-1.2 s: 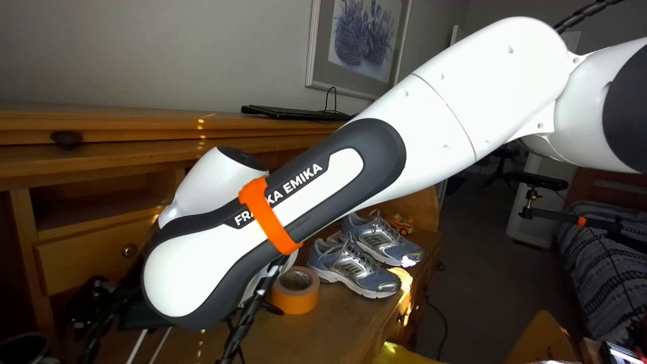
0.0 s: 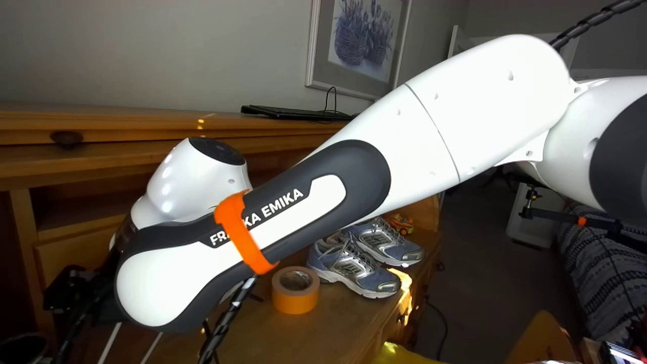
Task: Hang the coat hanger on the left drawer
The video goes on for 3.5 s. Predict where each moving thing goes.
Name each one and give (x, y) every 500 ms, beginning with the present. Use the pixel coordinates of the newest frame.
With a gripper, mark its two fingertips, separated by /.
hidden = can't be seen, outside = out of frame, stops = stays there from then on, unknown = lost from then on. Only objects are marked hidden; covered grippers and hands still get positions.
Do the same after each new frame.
white coat hanger: (141, 305) (128, 307) stops
gripper: (132, 310)/(64, 319) (124, 306)/(54, 314) (129, 308)/(59, 317) (132, 308)/(61, 321) (153, 314)/(84, 332) (184, 304)/(123, 336) (212, 291)/(159, 333) (244, 272)/(200, 313)

